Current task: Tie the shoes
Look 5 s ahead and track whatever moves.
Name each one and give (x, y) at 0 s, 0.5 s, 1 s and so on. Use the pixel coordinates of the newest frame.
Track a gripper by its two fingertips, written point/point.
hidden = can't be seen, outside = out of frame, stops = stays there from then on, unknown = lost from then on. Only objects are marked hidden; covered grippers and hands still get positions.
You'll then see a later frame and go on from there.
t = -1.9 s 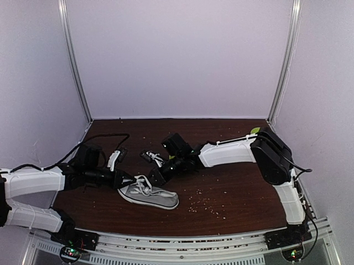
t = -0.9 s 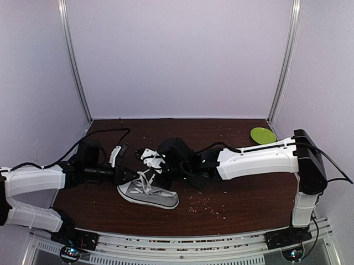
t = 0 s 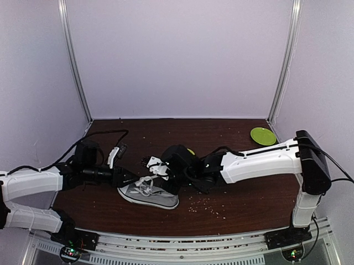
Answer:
left gripper: (139, 177)/(139, 179) (138, 178)/(138, 180) (143, 183)/(142, 187) (145, 187)/(144, 191) (146, 183)/(145, 186) (138, 176)/(137, 179) (136, 184)/(135, 186) (147, 177)/(145, 180) (150, 181)/(149, 185) (149, 185)/(148, 187) (145, 186)/(143, 188)
right gripper: (158, 177)/(160, 181) (168, 174)/(170, 177) stops

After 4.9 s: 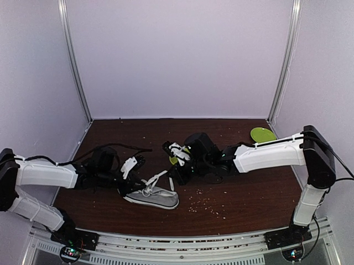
grey sneaker with white laces: (148, 195) (148, 195) (148, 195) (148, 196) (153, 193) (157, 191) stops
left gripper: (147, 185)/(145, 187) (136, 189)/(135, 192) (117, 194)/(117, 197) (121, 204)/(120, 206) (135, 197)/(134, 199) (141, 189)/(141, 192) (135, 191)/(134, 193) (129, 195)/(127, 197) (148, 189)/(147, 191) (146, 189)/(146, 191) (149, 187)/(149, 189)
right gripper: (166, 172)/(168, 175) (171, 170)/(173, 172) (176, 171)/(178, 174) (181, 181)/(182, 184) (186, 190)/(188, 193) (193, 193)/(194, 196) (197, 192)/(199, 195) (200, 190)/(201, 193) (197, 187)/(198, 190) (195, 184)/(197, 187) (178, 165)/(179, 168)

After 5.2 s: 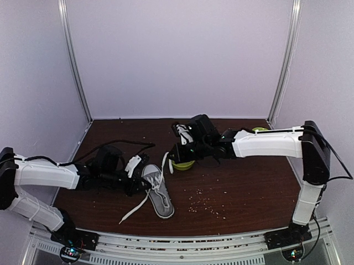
left gripper: (152, 185)/(151, 187) (152, 181)/(151, 184) (153, 178)/(152, 180) (153, 178)/(152, 180) (150, 182)/(149, 184) (150, 180)/(150, 182) (152, 178)/(151, 180) stops
right gripper: (168, 153)/(169, 156) (157, 160)/(158, 162) (161, 165)/(162, 168) (155, 170)/(156, 173) (137, 175)/(139, 178) (140, 170)/(146, 175) (156, 166)/(164, 173) (166, 172)/(176, 183) (151, 185)/(161, 199) (147, 184)/(156, 197) (151, 181)/(158, 194)

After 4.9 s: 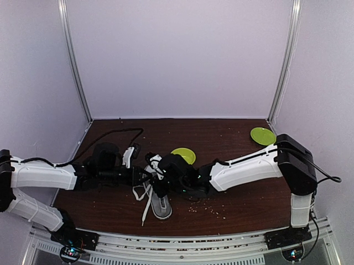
left gripper: (153, 175)/(152, 177) (149, 188)/(147, 193) (145, 189)/(144, 195) (145, 191)/(144, 193) (151, 189)/(150, 191) (150, 171)/(149, 175) (154, 166)/(153, 170) (154, 170)/(154, 172) (153, 174)/(153, 176) stops
right gripper: (152, 182)/(158, 194) (151, 180)/(155, 188) (150, 179)/(154, 185) (150, 179)/(153, 184) (150, 178)/(153, 183) (148, 179)/(151, 183) (148, 179)/(151, 183) (149, 179)/(152, 184) (151, 182)/(154, 186) (146, 193)/(152, 201) (138, 207)/(149, 218)

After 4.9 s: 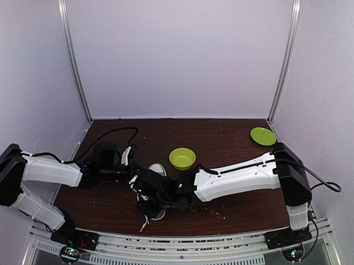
left gripper: (152, 174)/(152, 176) (152, 172)/(151, 174) (153, 174)/(152, 176) (150, 175)/(149, 178) (149, 176)/(148, 178) (150, 176)/(149, 178) (148, 175)/(148, 178) (149, 174)/(148, 177) (146, 175)/(146, 179) stops
right gripper: (139, 205)/(149, 217) (140, 209)/(152, 219) (152, 207)/(164, 217) (147, 205)/(158, 214) (145, 204)/(157, 214) (144, 201)/(159, 209) (140, 204)/(153, 213) (147, 206)/(160, 215) (142, 205)/(155, 216) (142, 206)/(153, 217) (144, 207)/(151, 215)

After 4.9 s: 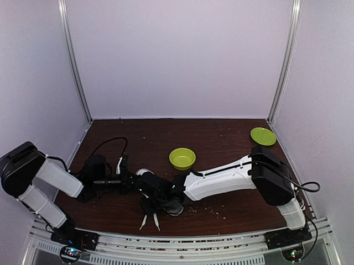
left gripper: (145, 178)/(144, 182) (146, 175)/(146, 178) (149, 177)/(149, 180) (150, 183)/(149, 186) (151, 182)/(150, 184) (147, 180)/(147, 182) (145, 187)/(144, 190) (144, 186)/(143, 188) (144, 180)/(143, 184) (146, 181)/(144, 185) (146, 184)/(144, 187)
right gripper: (142, 206)/(150, 215) (153, 207)/(157, 211) (165, 188)/(168, 190) (175, 189)/(179, 192) (168, 200)/(173, 204) (164, 190)/(169, 194) (161, 180)/(165, 184) (156, 184)/(160, 187) stops

